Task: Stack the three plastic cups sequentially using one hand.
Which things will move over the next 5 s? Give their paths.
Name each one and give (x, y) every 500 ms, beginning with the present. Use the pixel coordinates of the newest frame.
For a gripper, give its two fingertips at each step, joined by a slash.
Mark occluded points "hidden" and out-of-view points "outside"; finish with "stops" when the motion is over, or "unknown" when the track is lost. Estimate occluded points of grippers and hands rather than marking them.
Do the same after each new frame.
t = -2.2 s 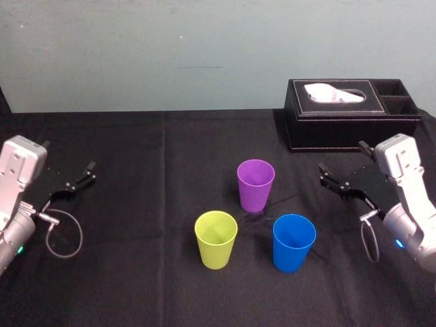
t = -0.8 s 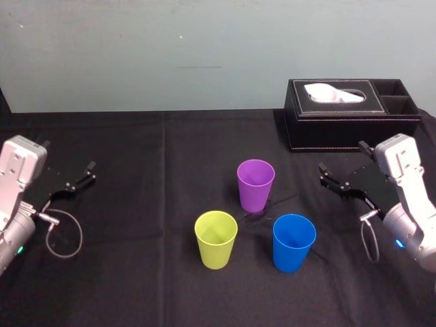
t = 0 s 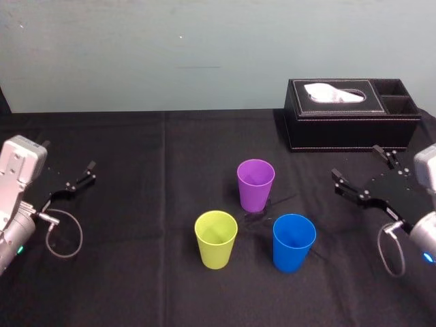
robot's right gripper: (333, 168)/(370, 147) (346, 195)/(380, 168) (336, 235)/(363, 200) (315, 257)/(339, 220) (304, 263)/(327, 227) (298, 263)/(320, 229) (289, 262)/(310, 229) (280, 256)/(301, 224) (267, 251)/(289, 218) (265, 249)/(287, 216) (268, 244)/(284, 220)

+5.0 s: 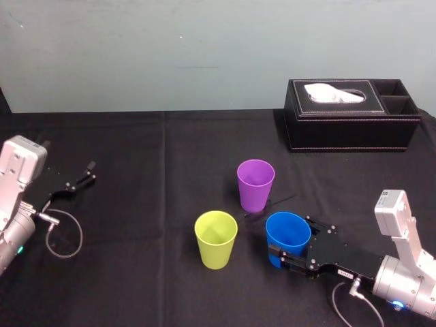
blue plastic cup: (287, 240) (287, 240) (297, 219) (304, 176) (292, 154) (274, 150) (264, 152) (260, 154) (259, 155) (258, 156) (257, 158)
robot's right gripper: (268, 244)/(284, 220) (268, 244)/(284, 220) (276, 223)/(294, 201) (285, 173)/(305, 152) (272, 150)/(293, 130) (253, 150)/(273, 130) (244, 153)/(264, 133) (240, 155)/(259, 135) (239, 158)/(258, 138) stops

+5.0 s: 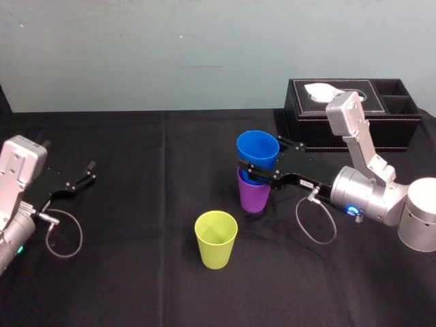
blue plastic cup: (257, 158) (258, 159) (258, 165) (256, 181) stops
robot's right gripper: (238, 158)/(257, 140) (239, 159)/(257, 141) (239, 161)/(258, 143) (237, 165)/(262, 140) (242, 166)/(267, 140) (256, 197)/(278, 164) (250, 237)/(270, 200) (239, 255)/(259, 217) (229, 259)/(248, 221) (222, 257)/(241, 221) (216, 255)/(235, 219)

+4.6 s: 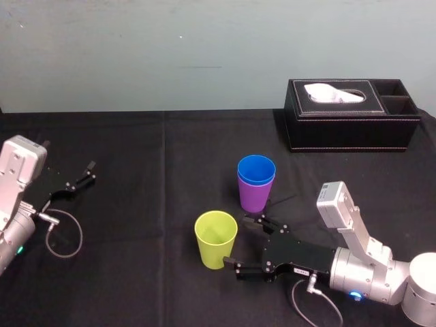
lime green plastic cup: (216, 239) (216, 239) (216, 239) (216, 239) (216, 239) (216, 238) (217, 237) (222, 227) (232, 205) (252, 166) (263, 143)
robot's right gripper: (221, 258)/(240, 222) (215, 254)/(234, 218) (209, 252)/(227, 217) (203, 251)/(221, 216) (201, 251)/(219, 216) (202, 246)/(217, 219) (203, 245)/(217, 220) (204, 243)/(219, 217) (218, 213)/(234, 187) (238, 164)/(259, 140) (249, 142)/(271, 121)

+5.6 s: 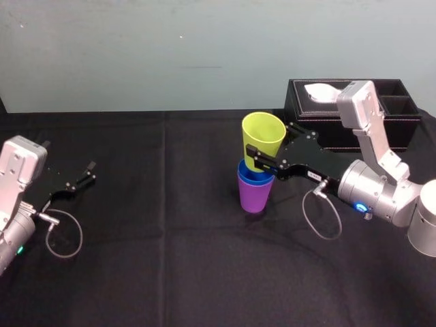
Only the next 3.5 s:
lime green plastic cup: (262, 141) (259, 146) (258, 149) (258, 154) (257, 156) (256, 174) stops
robot's right gripper: (246, 144)/(267, 125) (243, 149)/(264, 130) (242, 152)/(263, 133) (242, 156)/(262, 138) (241, 158)/(262, 140) (239, 162)/(266, 137) (242, 161)/(270, 136) (287, 150)/(318, 132)

